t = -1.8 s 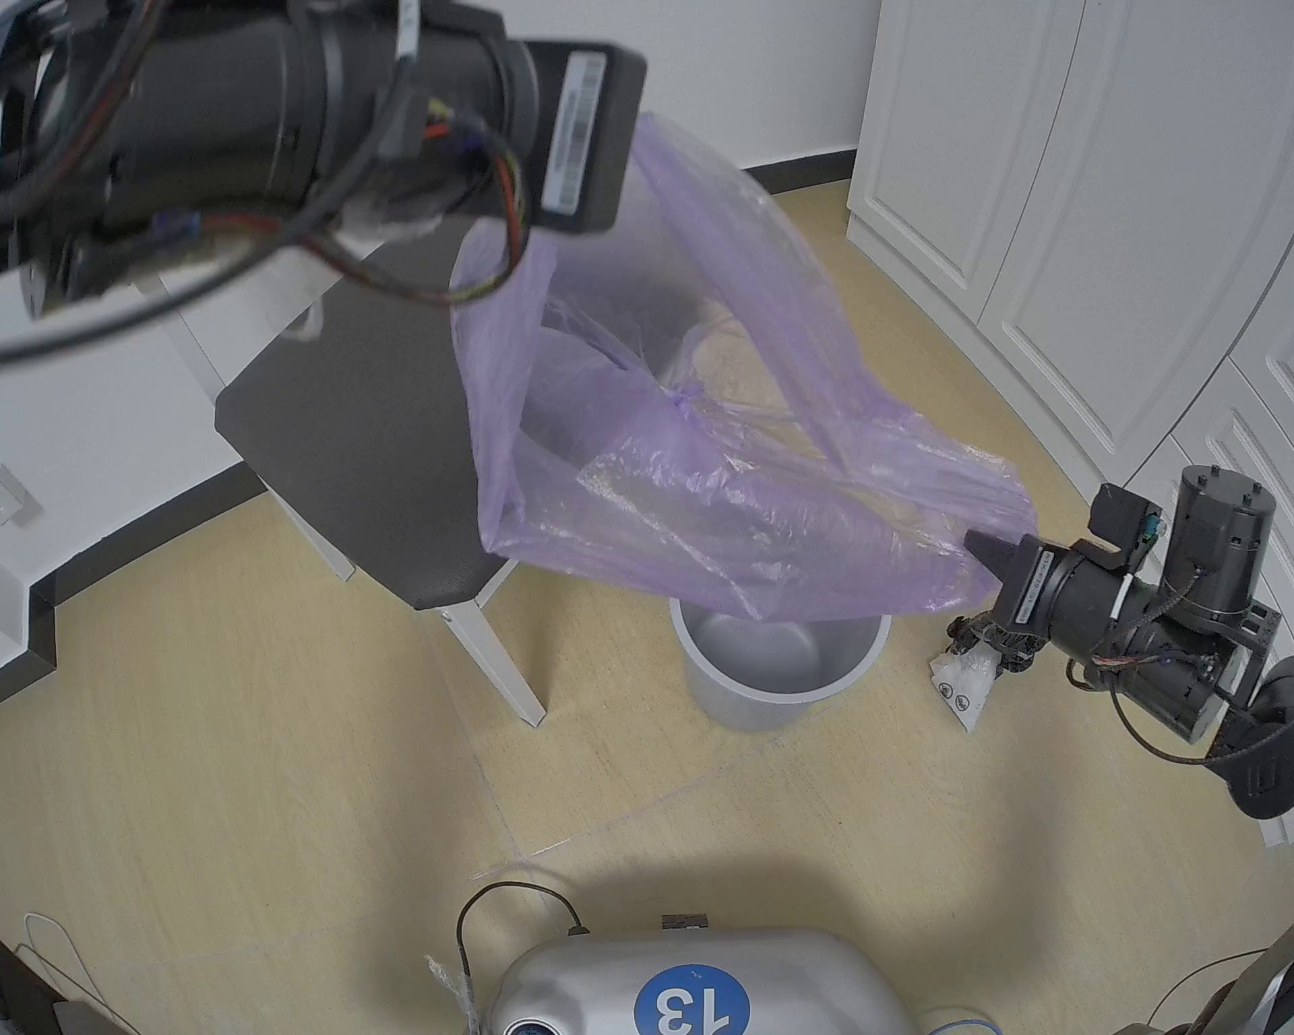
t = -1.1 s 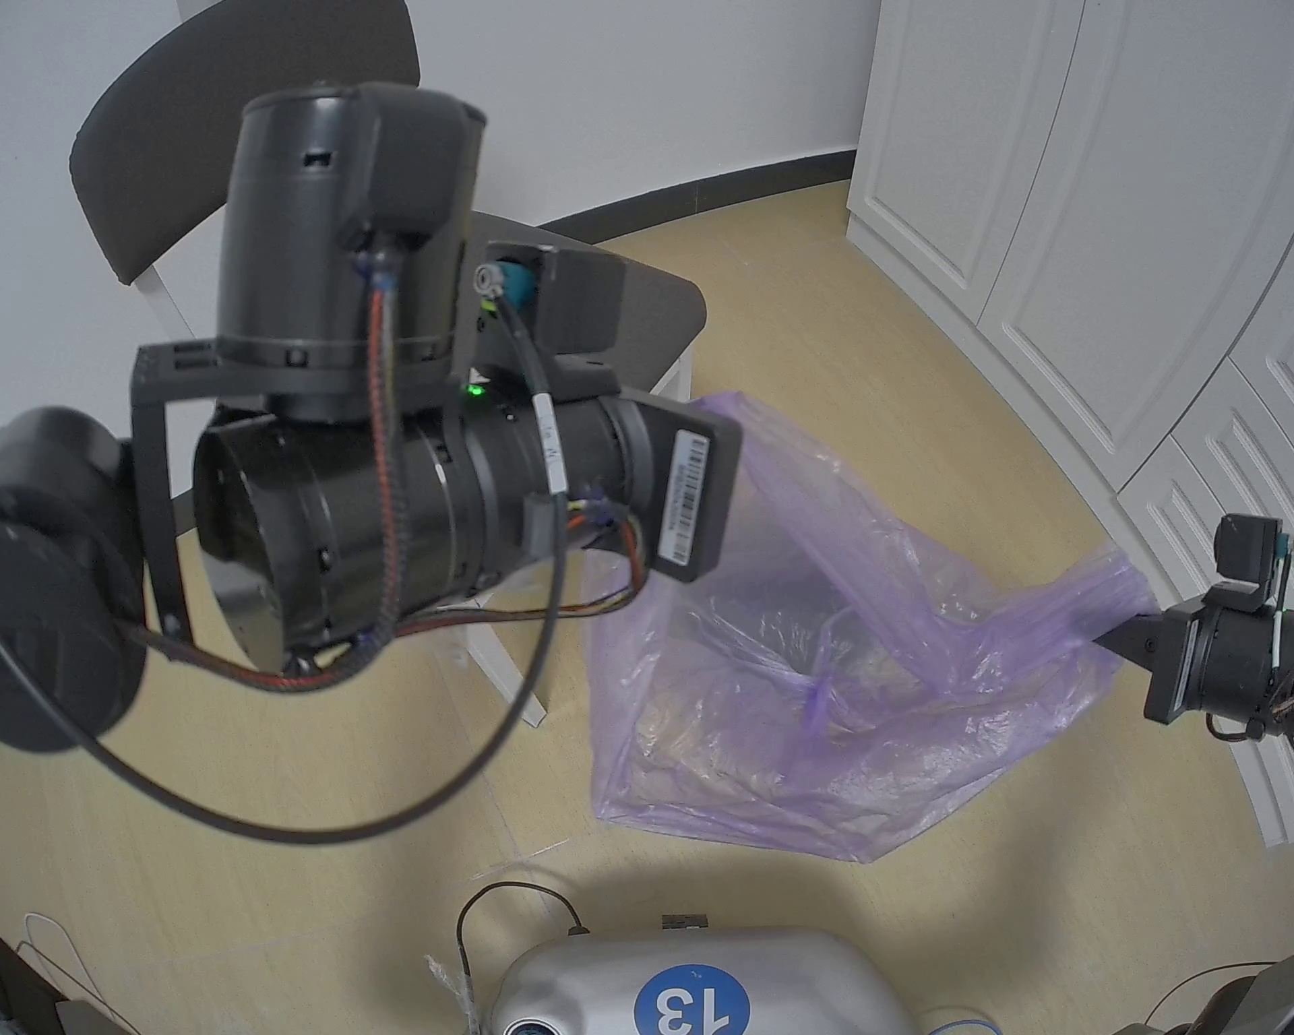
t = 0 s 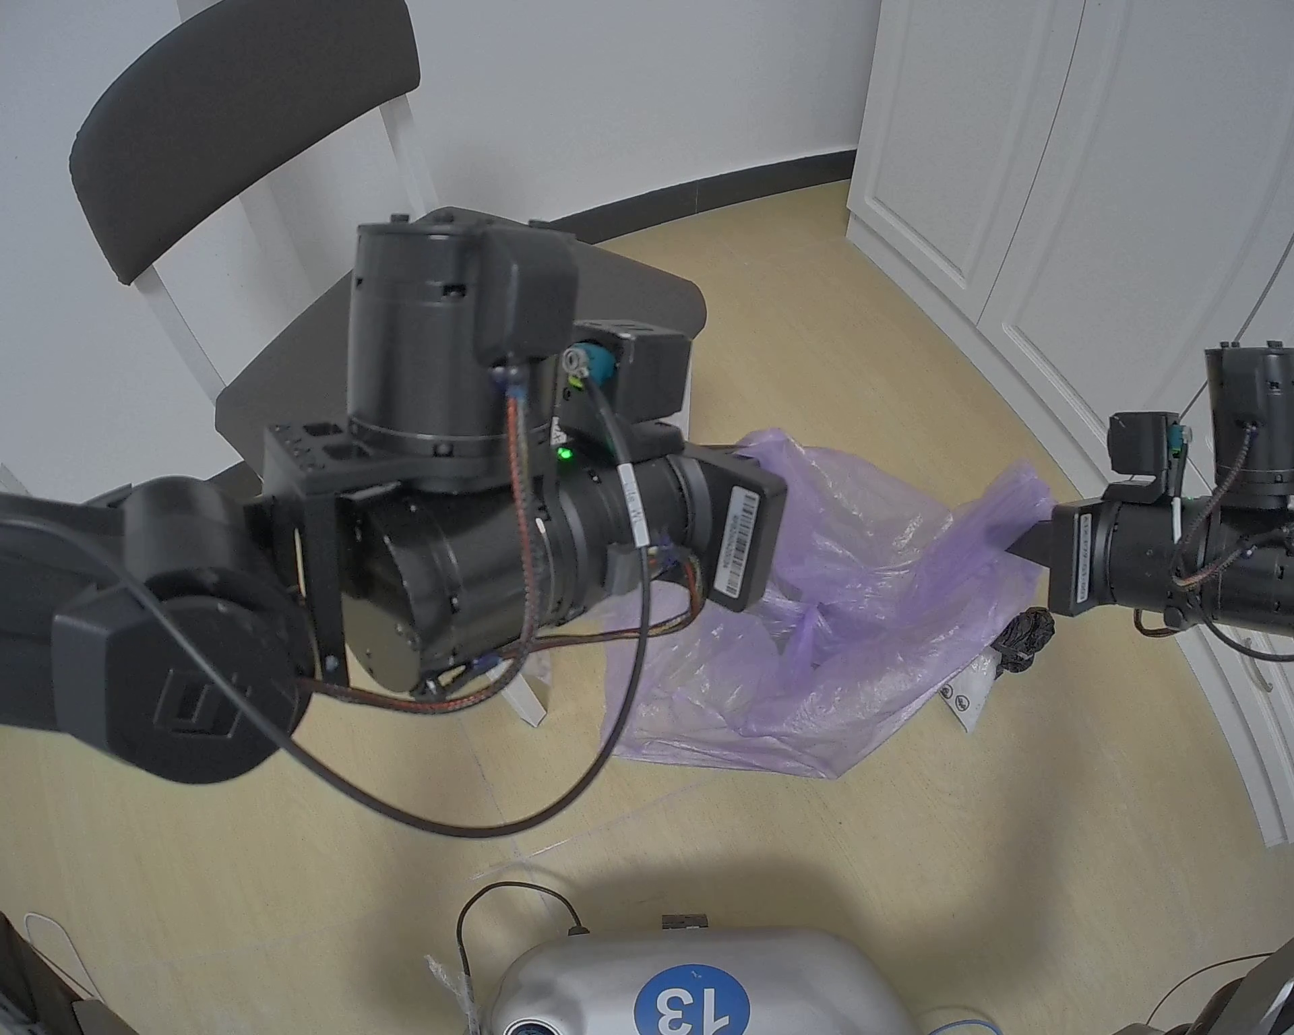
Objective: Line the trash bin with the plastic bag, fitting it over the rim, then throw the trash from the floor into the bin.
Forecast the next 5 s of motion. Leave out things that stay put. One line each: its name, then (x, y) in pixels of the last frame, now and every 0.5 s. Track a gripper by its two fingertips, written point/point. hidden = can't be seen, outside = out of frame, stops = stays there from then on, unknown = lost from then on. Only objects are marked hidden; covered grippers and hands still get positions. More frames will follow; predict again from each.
purple plastic bag: (809, 610) (793, 582) (797, 619) (799, 602) (764, 613) (772, 617) (784, 600) (789, 606) (793, 617) (795, 646) (799, 664)
robot's left gripper: (765, 465)/(773, 468) (835, 465)/(842, 468) (825, 516)/(832, 517) (831, 480)/(837, 482) (813, 500)/(819, 501) (812, 492)/(819, 493) (798, 469)/(803, 470) (747, 500)/(752, 500) (673, 543)/(678, 544) (636, 593)/(642, 593) (652, 665)/(658, 666)
robot's right gripper: (986, 538)/(991, 537) (914, 525)/(919, 524) (898, 557)/(902, 557) (882, 548)/(886, 548) (787, 564)/(791, 564) (811, 581)/(815, 581) (886, 573)/(890, 573) (941, 593)/(945, 593) (969, 613)/(972, 614) (975, 637)/(979, 637) (985, 662)/(988, 663)

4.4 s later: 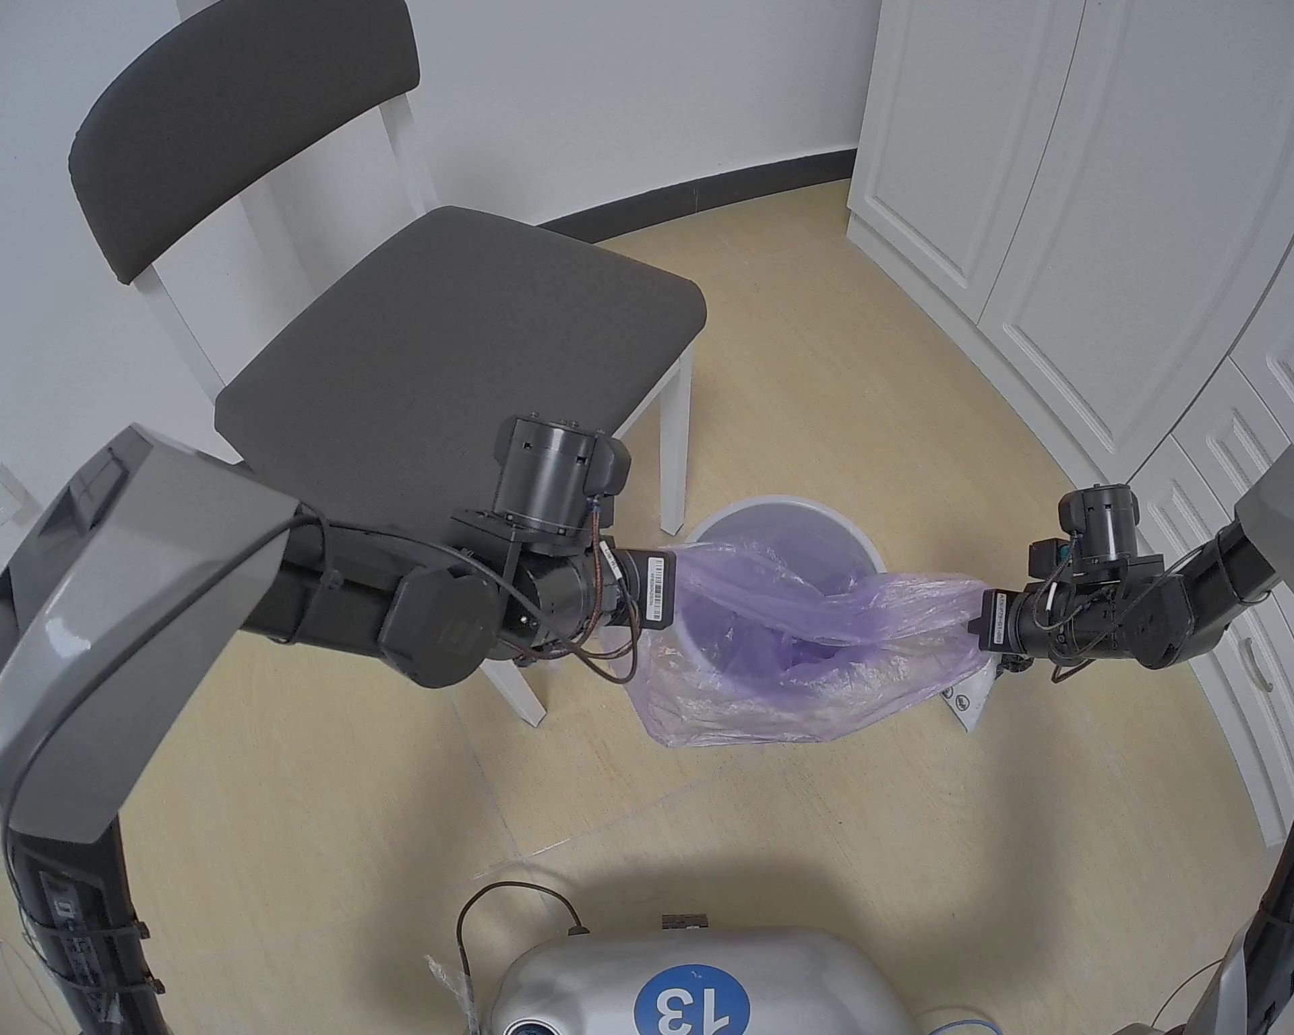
robot's left gripper: (637, 585)/(643, 586) (651, 648)/(657, 649) (649, 678)/(655, 679) (669, 603)/(674, 604) (646, 574)/(651, 575) (643, 569)/(648, 569) (640, 570)/(645, 570) (643, 571)/(649, 572) (642, 576)/(647, 576) (647, 566)/(652, 566) (603, 576)/(691, 577)
robot's right gripper: (973, 633)/(976, 633) (984, 659)/(988, 659) (979, 662)/(982, 662) (964, 600)/(968, 600) (946, 582)/(949, 584) (929, 602)/(932, 604) (909, 619)/(945, 631) (906, 582)/(981, 580) (791, 591)/(875, 546) (766, 603)/(842, 538) (744, 632)/(816, 565)

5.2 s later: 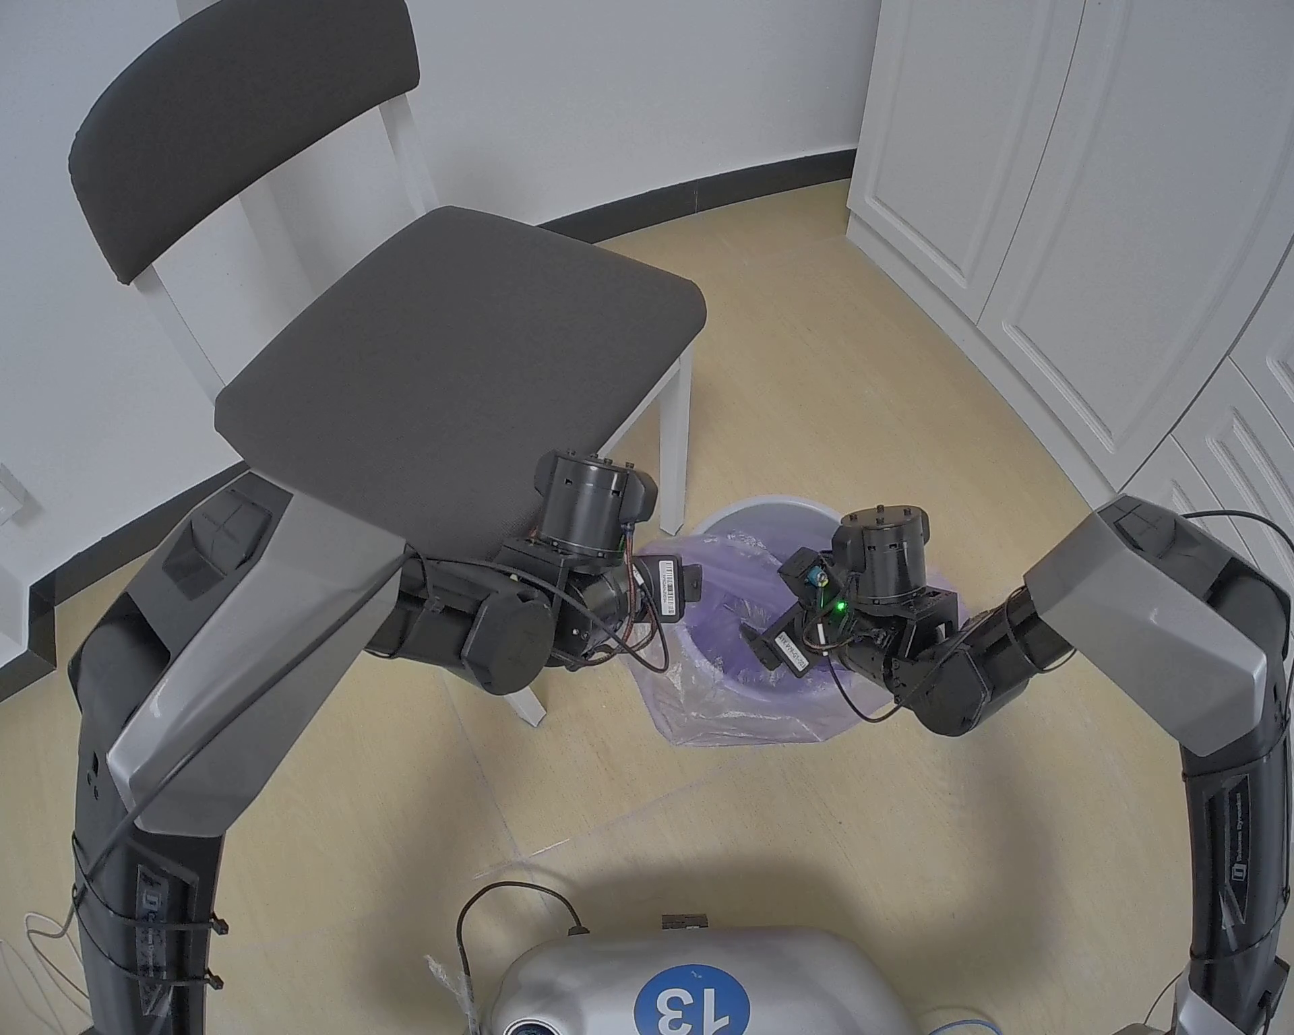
purple plastic bag: (782, 637) (784, 637) (788, 621) (789, 599) stops
robot's left gripper: (594, 579)/(696, 581) (582, 576)/(683, 575) (570, 572)/(670, 571) (565, 565)/(664, 563) (566, 564)/(664, 562) (567, 565)/(665, 567) (558, 573)/(659, 590) (562, 563)/(671, 587) (565, 520)/(691, 544) (602, 563)/(724, 599) (586, 586)/(704, 622)
robot's right gripper: (744, 627)/(817, 562) (786, 584)/(793, 578) (805, 513)/(809, 510) (803, 456)/(807, 454) (782, 470)/(801, 460) (751, 475)/(833, 439) (778, 493)/(866, 472) (822, 520)/(912, 500) (863, 533)/(957, 515) (883, 554)/(977, 535) (886, 575)/(978, 554)

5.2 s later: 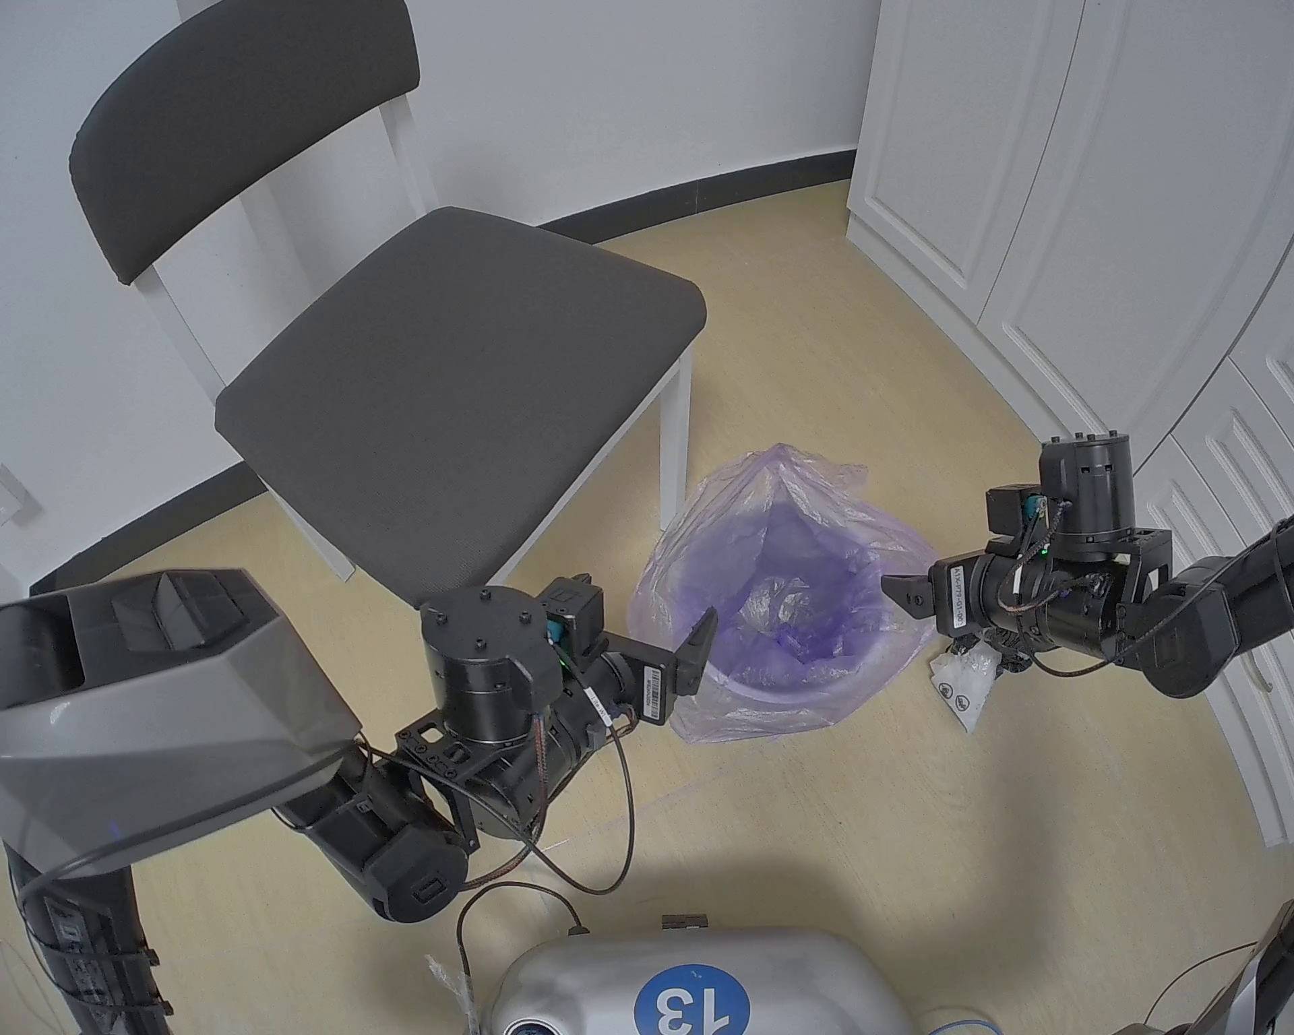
purple plastic bag: (782, 598) (782, 598) (782, 598) (782, 600) (782, 598) (782, 600) (780, 596) (780, 600) (781, 608) (774, 627) (762, 641)
light grey trash bin: (778, 613) (778, 613) (778, 613) (778, 613) (778, 613) (778, 613) (778, 613) (778, 613) (778, 615) (772, 630) (759, 644)
robot's left gripper: (595, 589)/(712, 626) (607, 571)/(713, 614) (627, 520)/(723, 558) (617, 523)/(710, 556) (591, 508)/(685, 537) (578, 501)/(672, 529) (569, 496)/(663, 517) (577, 512)/(668, 535) (582, 525)/(668, 549) (578, 516)/(666, 537) (580, 579)/(668, 604)
robot's right gripper: (889, 584)/(981, 563) (875, 538)/(964, 522) (828, 482)/(911, 476) (809, 501)/(890, 497) (814, 511)/(895, 504) (844, 510)/(922, 506) (849, 500)/(924, 501) (849, 505)/(923, 509) (853, 515)/(924, 525) (852, 530)/(923, 539) (851, 569)/(923, 575)

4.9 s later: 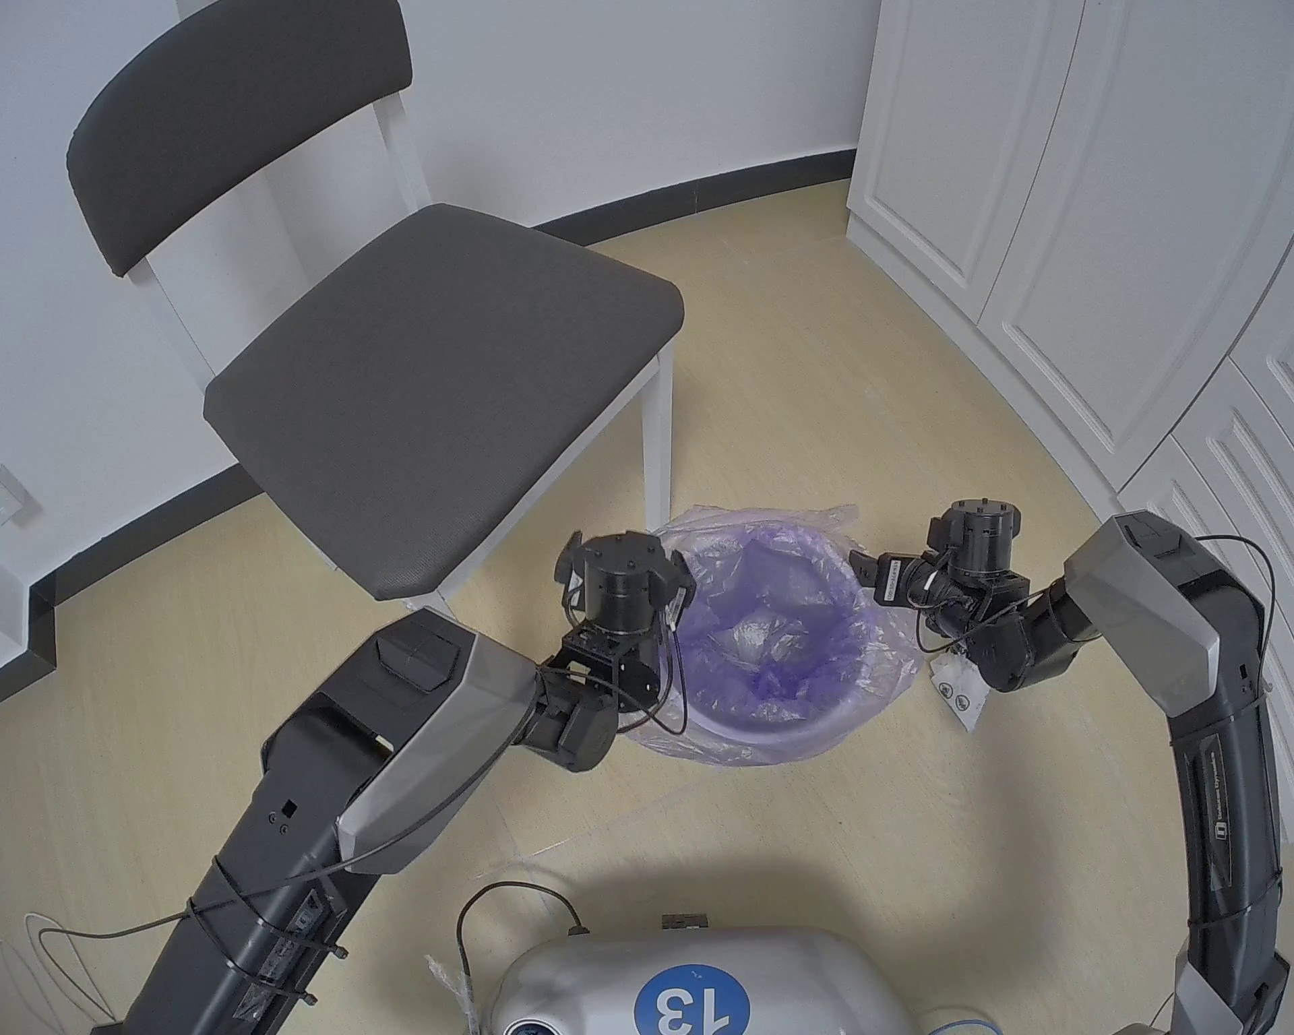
purple plastic bag: (764, 635) (752, 654) (743, 637) (739, 647) (741, 657) stops
light grey trash bin: (762, 641) (748, 655) stops
robot's left gripper: (585, 552)/(675, 574) (565, 559)/(661, 580) (554, 510)/(650, 522) (550, 507)/(645, 517) (559, 553)/(657, 572) (525, 580)/(619, 599) (514, 616)/(602, 635) (516, 620)/(603, 637) (480, 626)/(575, 644) (462, 681)/(562, 704) (515, 713)/(612, 744)
robot's right gripper: (853, 561)/(924, 568) (848, 572)/(921, 577) (851, 511)/(923, 521) (829, 548)/(899, 555) (826, 579)/(895, 584) (836, 562)/(905, 571) (837, 574)/(906, 582) (835, 592)/(902, 602) (879, 614)/(953, 614) (896, 672)/(972, 663) (865, 695)/(938, 685)

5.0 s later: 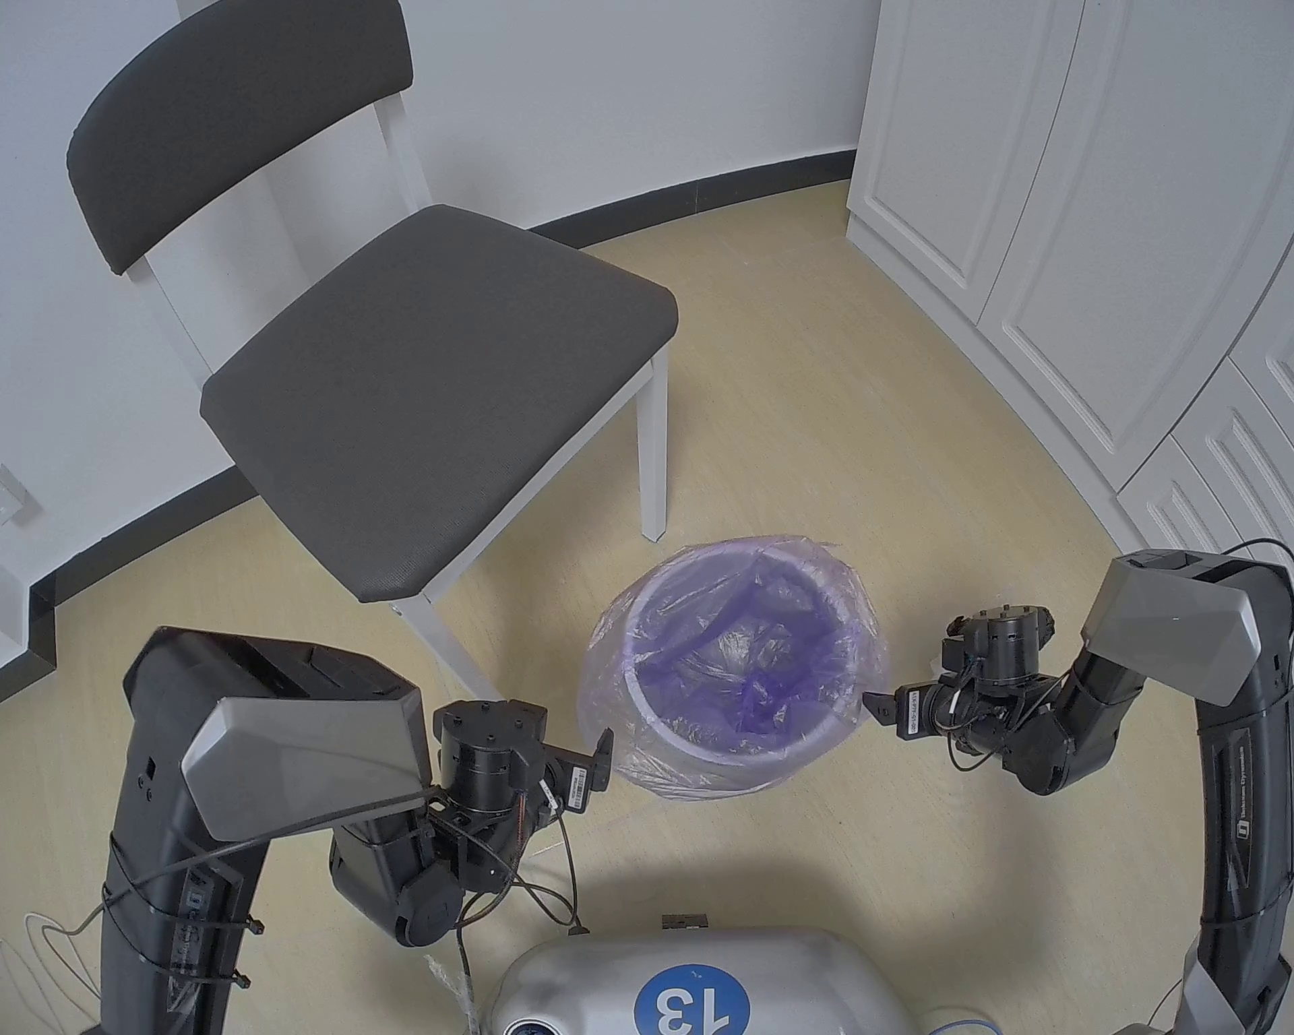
robot's left gripper: (515, 713)/(612, 744) (554, 699)/(642, 731) (558, 679)/(640, 707) (531, 693)/(617, 719) (517, 685)/(617, 717) (560, 645)/(681, 691) (551, 630)/(701, 697) (525, 594)/(695, 661) (453, 568)/(612, 611) (439, 579)/(593, 618) (439, 578)/(594, 617)
robot's right gripper: (865, 695)/(938, 685) (848, 694)/(920, 685) (844, 694)/(915, 684) (857, 708)/(929, 697) (906, 718)/(983, 705) (988, 754)/(1068, 741) (1096, 742)/(1172, 756) (1072, 646)/(1143, 670) (1039, 568)/(1089, 618) (1040, 599)/(1082, 650) (1037, 602)/(1086, 643)

